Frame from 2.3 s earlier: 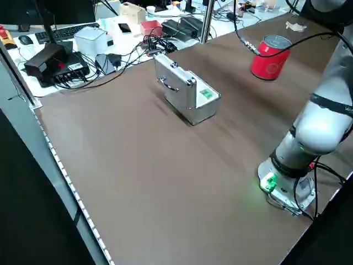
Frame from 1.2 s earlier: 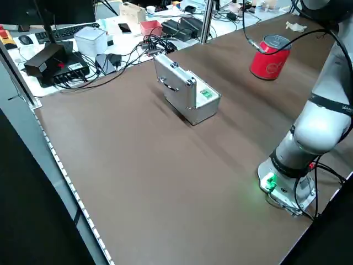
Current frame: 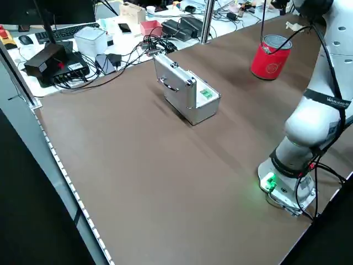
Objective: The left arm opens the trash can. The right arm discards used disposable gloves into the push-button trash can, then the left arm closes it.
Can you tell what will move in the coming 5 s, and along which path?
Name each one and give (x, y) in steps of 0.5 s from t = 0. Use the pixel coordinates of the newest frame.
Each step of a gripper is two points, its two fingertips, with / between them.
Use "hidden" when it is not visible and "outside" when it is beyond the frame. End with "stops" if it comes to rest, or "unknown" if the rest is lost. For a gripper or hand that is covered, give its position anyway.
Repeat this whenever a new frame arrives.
left gripper: (281, 15)/(284, 14) (280, 22)/(283, 22) (279, 29)/(282, 29) (278, 31)/(281, 31) (278, 33)/(280, 33) (277, 35)/(280, 35) (277, 37)/(279, 37) (276, 38)/(279, 38) (276, 38)/(279, 38) (276, 38)/(279, 38) (277, 36)/(280, 36)

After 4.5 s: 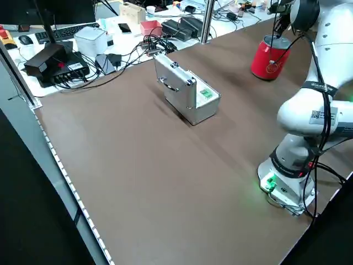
white disposable gloves: hidden hidden hidden (292, 7) (289, 6) (286, 10) (284, 15) (286, 21) (288, 24) stops
left gripper: (276, 38)/(279, 38) (277, 36)/(280, 36) (271, 30)/(274, 30) (263, 23)/(266, 22) (259, 13)/(262, 12) outside outside outside outside outside outside
right gripper: outside outside outside outside outside outside (286, 9)/(288, 9) (285, 17)/(288, 16) (284, 21)/(287, 21) (284, 23)/(287, 23) (283, 25)/(285, 25)

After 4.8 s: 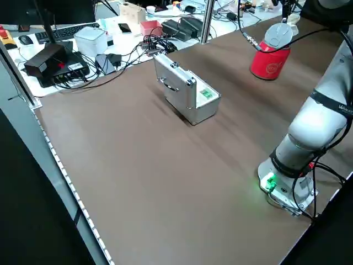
right gripper: (283, 24)/(286, 24) (281, 27)/(284, 27) (279, 30)/(282, 30) (277, 34)/(281, 33) (276, 33)/(281, 33) (275, 33)/(282, 33) (274, 32)/(283, 33) (277, 26)/(286, 28) outside outside outside

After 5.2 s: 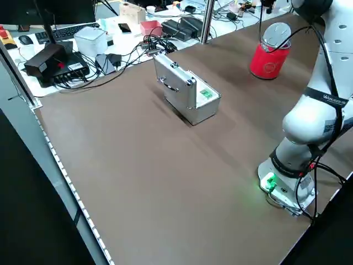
left gripper: (268, 14)/(270, 13) (273, 15)/(276, 15) (278, 17)/(281, 16) (279, 18)/(282, 18) (280, 20)/(282, 19) (280, 24)/(283, 23) (281, 28)/(284, 28) (282, 33)/(285, 32) (282, 36)/(285, 36) (282, 40)/(285, 40) (282, 41)/(285, 40)

